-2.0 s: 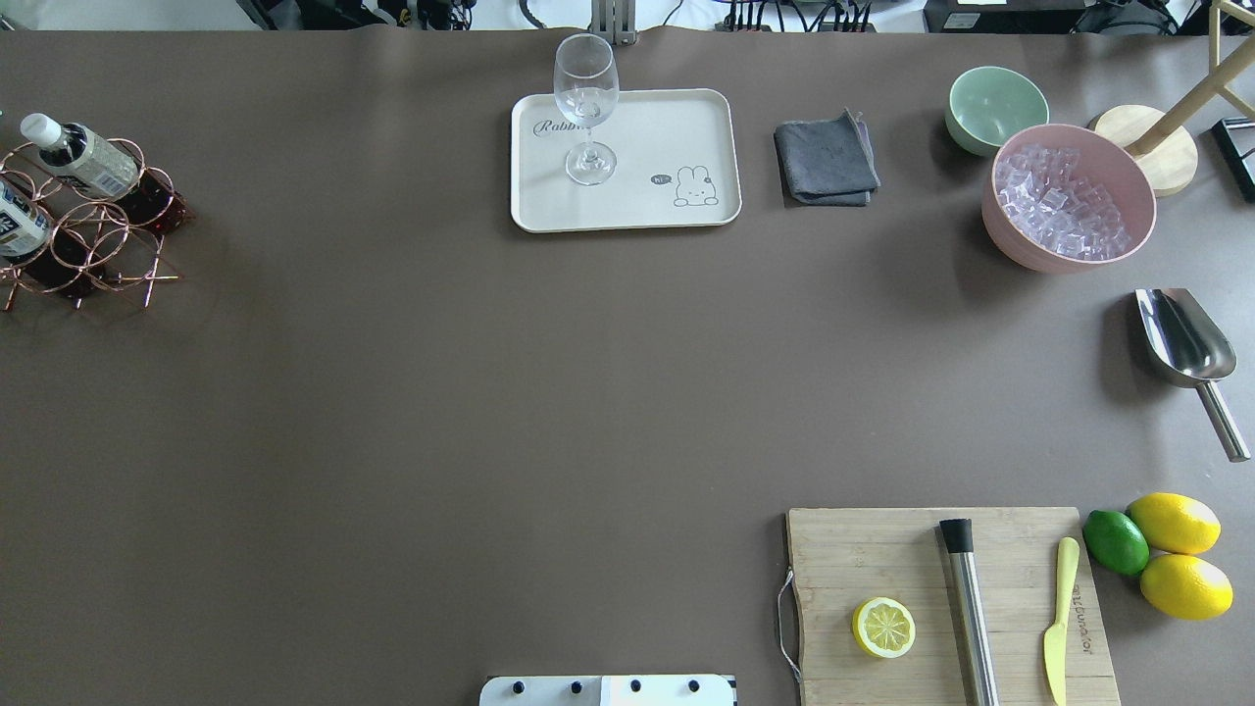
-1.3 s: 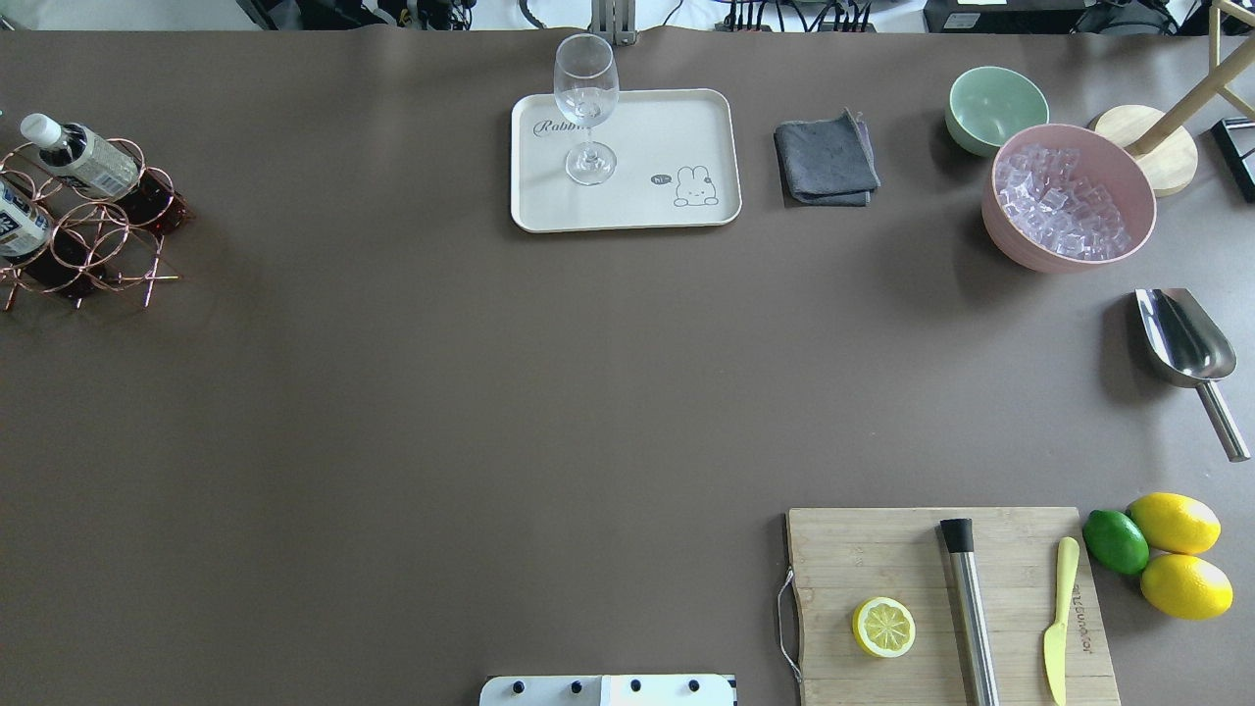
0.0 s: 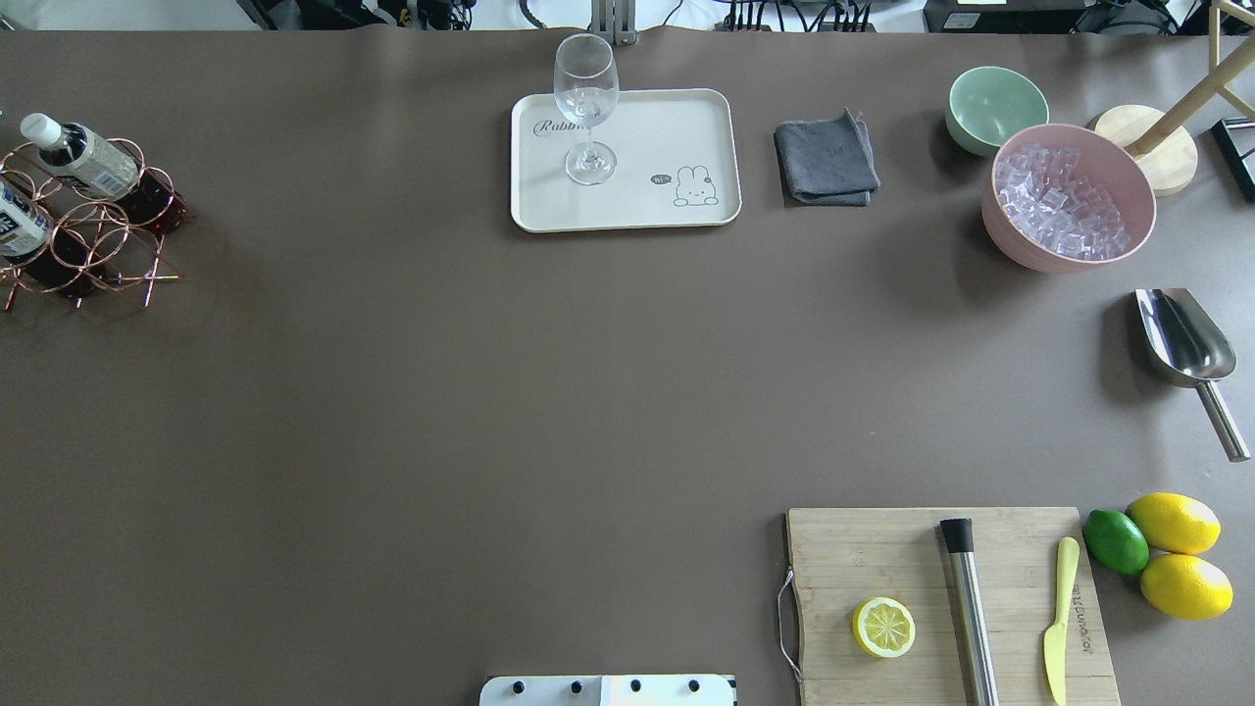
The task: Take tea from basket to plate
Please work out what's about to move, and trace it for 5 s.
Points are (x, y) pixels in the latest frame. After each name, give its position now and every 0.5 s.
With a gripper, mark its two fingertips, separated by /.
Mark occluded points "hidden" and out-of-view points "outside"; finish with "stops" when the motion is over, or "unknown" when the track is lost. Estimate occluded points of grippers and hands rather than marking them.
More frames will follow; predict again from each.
copper wire basket: (59, 212) (59, 213) (59, 214) (65, 206) (74, 198) (131, 200) (303, 221) (442, 259) (516, 327) (581, 369) (600, 384)
tea bottle with white cap: (108, 171) (107, 172) (106, 172) (114, 159) (127, 145) (213, 143) (379, 160) (519, 193) (597, 264) (659, 305) (678, 321)
tea bottle with white cap: (25, 233) (25, 234) (25, 235) (30, 230) (39, 223) (107, 214) (290, 236) (436, 275) (513, 343) (578, 388) (598, 405)
tea bottle with white cap: hidden hidden hidden hidden hidden (39, 143) (214, 173) (354, 212) (433, 272) (496, 317) (514, 333)
robot's left gripper: outside outside outside outside outside outside (194, 56)/(194, 79) (364, 103)/(365, 126) (486, 186)/(487, 209) (562, 251)/(564, 274) (581, 267)/(584, 291)
robot's right gripper: outside outside outside outside outside outside outside outside outside outside (1228, 193)/outside

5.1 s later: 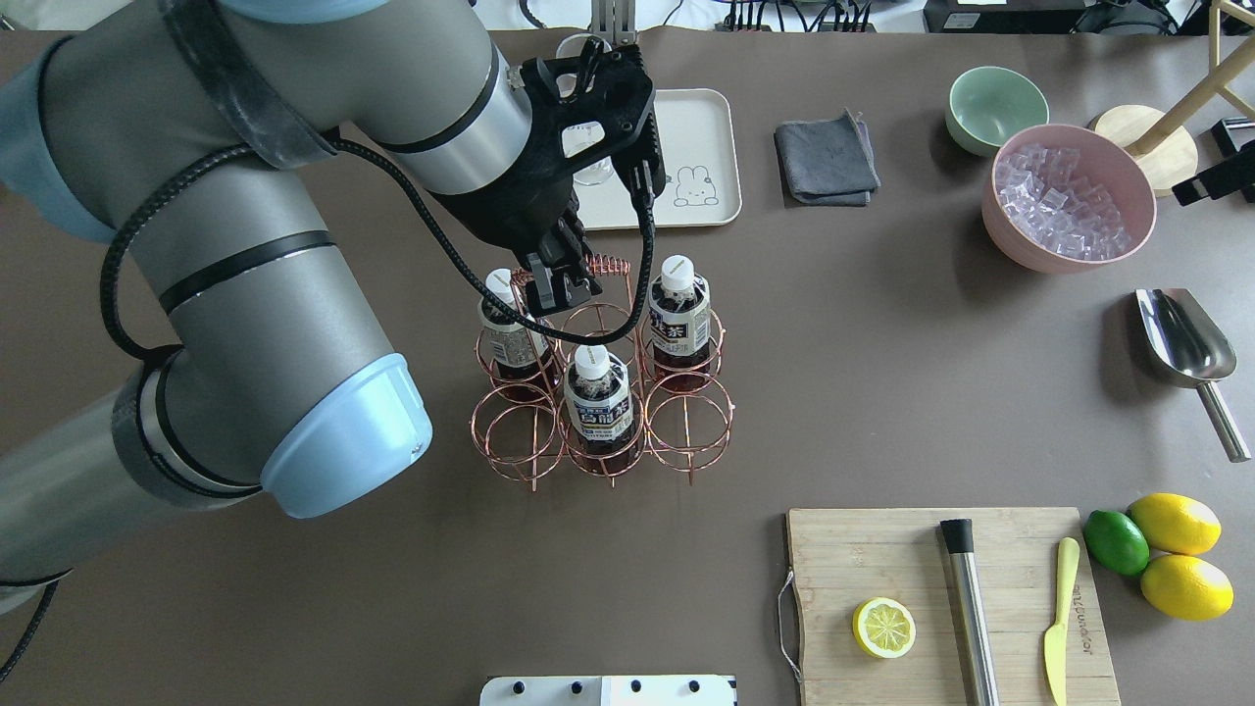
tea bottle with white cap: (680, 324) (684, 329) (681, 326) (677, 322) (672, 318) (674, 319) (673, 319) (673, 320) (677, 310) (680, 292) (710, 200)
robot's right gripper: (1180, 197)/(1242, 164) (988, 202)/(1038, 163) (873, 207)/(921, 161) (749, 214)/(802, 163) (671, 274)/(729, 223) (661, 290)/(718, 236) (635, 278)/(692, 224) (634, 272)/(676, 232) (643, 259)/(663, 240) (644, 231)/(666, 212) (671, 120)/(696, 103)

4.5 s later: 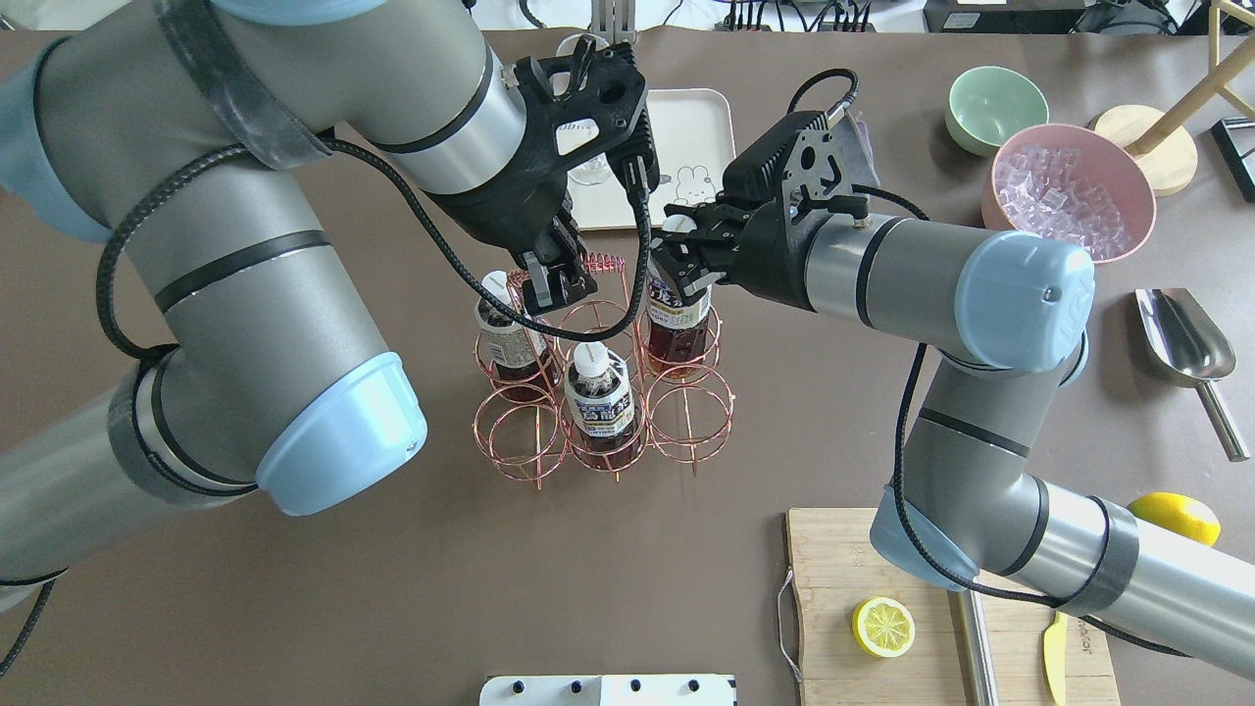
copper wire basket: (604, 380) (609, 372) (613, 364) (598, 353) (580, 342) (538, 309) (441, 253) (327, 213) (206, 182) (126, 166) (84, 164)
tea bottle with white cap: (678, 298) (708, 207) (738, 115) (733, 72) (724, 35) (698, 69) (694, 100) (692, 114) stops
tea bottle with white cap: (602, 404) (607, 397) (611, 391) (596, 380) (578, 369) (540, 337) (442, 276) (321, 231) (190, 194) (98, 177) (46, 176)
tea bottle with white cap: (514, 335) (517, 333) (519, 330) (504, 319) (486, 306) (444, 278) (352, 212) (241, 162) (123, 119) (44, 109) (6, 118)
robot's left gripper: (578, 267)/(581, 291) (577, 265)/(580, 289) (570, 266)/(573, 290) (554, 259)/(558, 283) (529, 234)/(532, 258) (476, 185)/(481, 209) (369, 116)/(372, 140) (217, 41)/(217, 66) outside/(46, 19) outside outside
robot's right gripper: (642, 235)/(665, 216) (670, 130)/(695, 112) (704, 9)/outside outside outside outside (675, 42)/(697, 32) (675, 47)/(698, 36) (667, 55)/(709, 33) (666, 54)/(709, 31) (652, 29)/outside

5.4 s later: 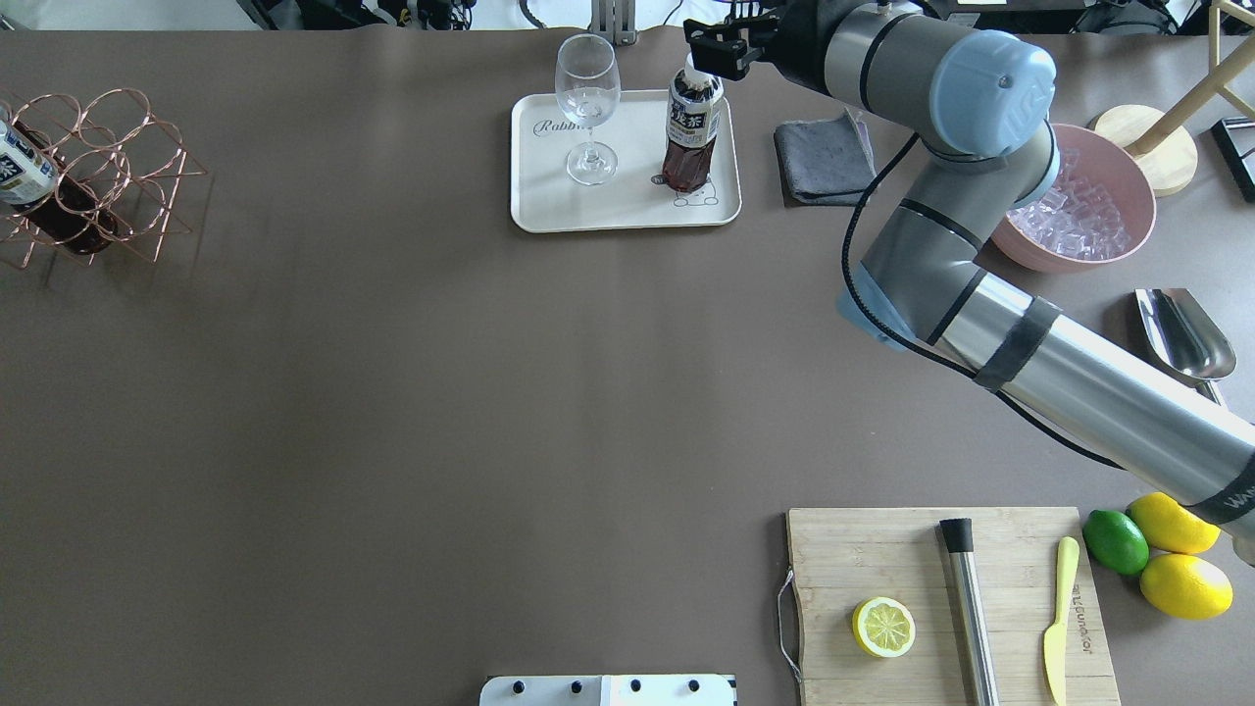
robot's right gripper: (689, 27)/outside (846, 84)/(914, 61) (1030, 168)/(1096, 165) (1134, 280)/(1207, 288) outside outside outside outside outside outside outside

